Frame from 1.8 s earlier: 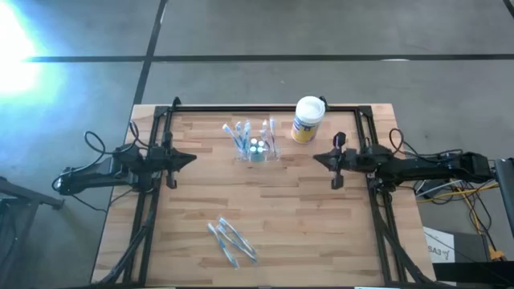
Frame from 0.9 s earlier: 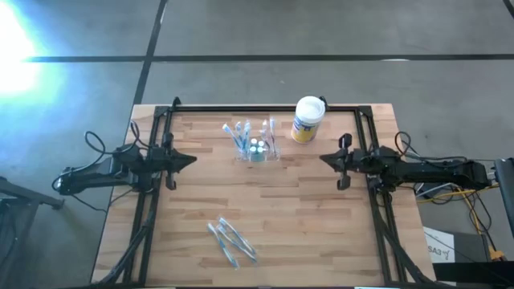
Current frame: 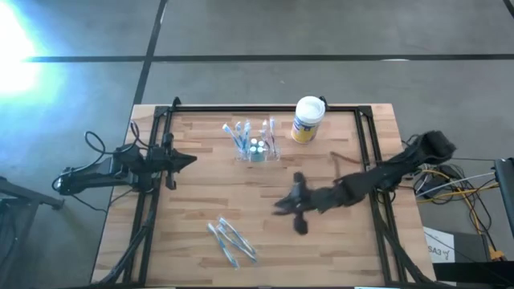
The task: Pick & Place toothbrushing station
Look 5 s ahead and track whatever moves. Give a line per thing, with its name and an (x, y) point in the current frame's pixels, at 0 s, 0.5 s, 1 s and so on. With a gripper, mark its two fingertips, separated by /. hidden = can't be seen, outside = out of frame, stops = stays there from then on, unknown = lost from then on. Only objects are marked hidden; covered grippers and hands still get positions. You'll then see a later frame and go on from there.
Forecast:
blue and white toothbrush: (239, 236) (239, 236) (239, 236) (239, 236) (239, 234) (236, 227) (254, 207) (273, 188) (278, 176) (276, 169) (269, 168)
robot's left gripper: (198, 159)/(198, 160) (198, 159)/(198, 160) (198, 160)/(198, 160) (198, 161)/(198, 162) (198, 161)/(198, 162) (198, 161)/(198, 161) (198, 161)/(198, 161) (198, 160)/(198, 161) (206, 161)/(206, 161) (229, 159)/(229, 167) (255, 156)/(253, 171)
robot's right gripper: (276, 205)/(276, 205) (238, 229)/(238, 226) (227, 235)/(232, 225) (231, 233)/(236, 223) (237, 230)/(241, 222) (237, 221)/(237, 220) (233, 207)/(233, 207) (269, 187)/(269, 187) (285, 172)/(285, 172) (279, 170)/(279, 169) (271, 166)/(271, 166)

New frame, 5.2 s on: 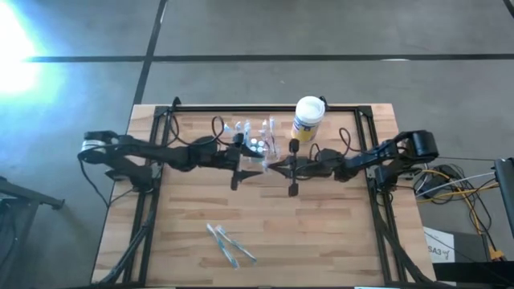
blue and white toothbrush: (266, 167) (266, 167) (266, 167) (266, 168) (247, 164) (220, 161) (199, 159) (195, 156) (208, 151) (223, 146) (236, 142)
robot's left gripper: (263, 156)/(262, 171) (268, 155)/(267, 170) (270, 158)/(269, 168) (269, 166)/(269, 168) (263, 165)/(263, 167) (220, 156)/(220, 158) (199, 156)/(199, 158) (196, 157)/(196, 159) (198, 138)/(198, 139) (229, 138)/(229, 139) (236, 136)/(236, 138)
robot's right gripper: (268, 166)/(268, 166) (267, 166)/(267, 166) (267, 166)/(267, 166) (267, 166)/(267, 166) (270, 168)/(270, 161) (299, 163)/(299, 162) (320, 163)/(320, 162) (320, 164)/(320, 164) (320, 159)/(320, 159) stops

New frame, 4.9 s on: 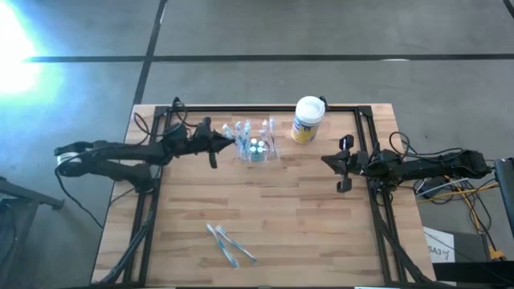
robot's left gripper: (235, 136)/(235, 137) (241, 137)/(241, 138) (242, 139)/(243, 140) (244, 140)/(245, 142) (243, 137)/(245, 145) (228, 136)/(230, 147) (193, 136)/(194, 139) (189, 154)/(189, 154) (194, 150)/(194, 151) stops
robot's right gripper: (321, 158)/(322, 158) (322, 158)/(322, 158) (322, 158)/(322, 158) (322, 158)/(322, 158) (322, 158)/(322, 158) (321, 158)/(321, 158) (317, 161)/(317, 161) (298, 176)/(298, 176) (260, 205)/(260, 205) (239, 239)/(240, 233) (234, 250)/(238, 239)

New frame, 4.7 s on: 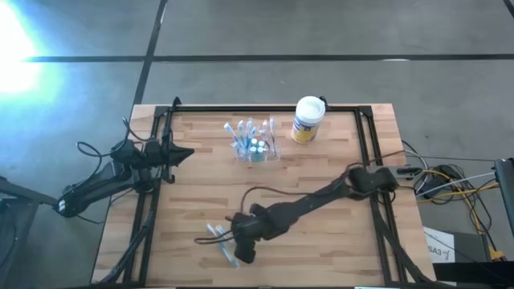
blue and white toothbrush: (237, 244) (237, 244) (238, 243) (241, 237) (235, 225) (238, 207) (247, 189) (255, 173) (255, 170) stops
robot's left gripper: (195, 151)/(195, 152) (196, 152)/(196, 152) (196, 151)/(196, 152) (196, 151)/(196, 152) (196, 151)/(196, 152) (199, 154)/(199, 154) (201, 156)/(201, 156) (203, 151)/(203, 153) (212, 149)/(211, 161) (226, 158)/(222, 171) (241, 152)/(239, 165)
robot's right gripper: (239, 242)/(242, 234) (238, 250)/(242, 238) (247, 244)/(251, 234) (253, 232)/(254, 230) (247, 222)/(247, 221) (243, 211)/(243, 210) (255, 184)/(255, 183) (256, 175)/(256, 174) (256, 173)/(256, 172) stops

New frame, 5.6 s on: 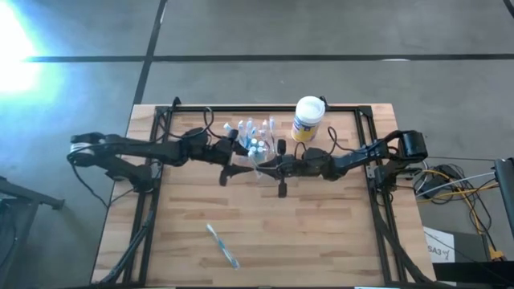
blue and white toothbrush: (255, 166) (255, 167) (254, 169) (245, 167) (222, 164) (200, 163) (193, 164) (196, 168) (207, 164) (219, 158) (231, 152)
robot's left gripper: (256, 154)/(253, 167) (260, 158)/(257, 171) (259, 165)/(259, 167) (255, 166)/(254, 168) (222, 163)/(222, 164) (202, 163)/(202, 164) (195, 163)/(195, 165) (198, 167)/(198, 169) (196, 166)/(195, 167) (208, 147)/(208, 148) (234, 149)/(234, 151)
robot's right gripper: (256, 168)/(256, 167) (256, 168)/(256, 167) (256, 170)/(256, 169) (257, 176)/(257, 164) (290, 164)/(291, 158) (311, 163)/(311, 163) (315, 162)/(315, 162) stops

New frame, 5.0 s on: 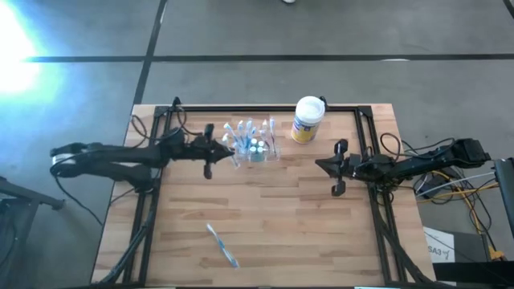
blue and white toothbrush: (231, 152) (236, 149) (241, 147) stops
robot's left gripper: (234, 149)/(234, 151) (244, 134)/(245, 135) (248, 138)/(249, 139) (250, 143)/(250, 144) (248, 142)/(249, 150) (230, 148)/(228, 159) (190, 155)/(190, 156) (195, 157)/(195, 157) (200, 162)/(200, 162) (193, 155)/(193, 156) (194, 156)/(194, 157)
robot's right gripper: (315, 161)/(315, 161) (315, 161)/(315, 161) (315, 161)/(315, 161) (315, 161)/(315, 161) (315, 161)/(315, 161) (315, 162)/(315, 161) (315, 161)/(315, 161) (315, 162)/(315, 162) (293, 175)/(293, 175) (256, 202)/(256, 202) (226, 228)/(226, 228)

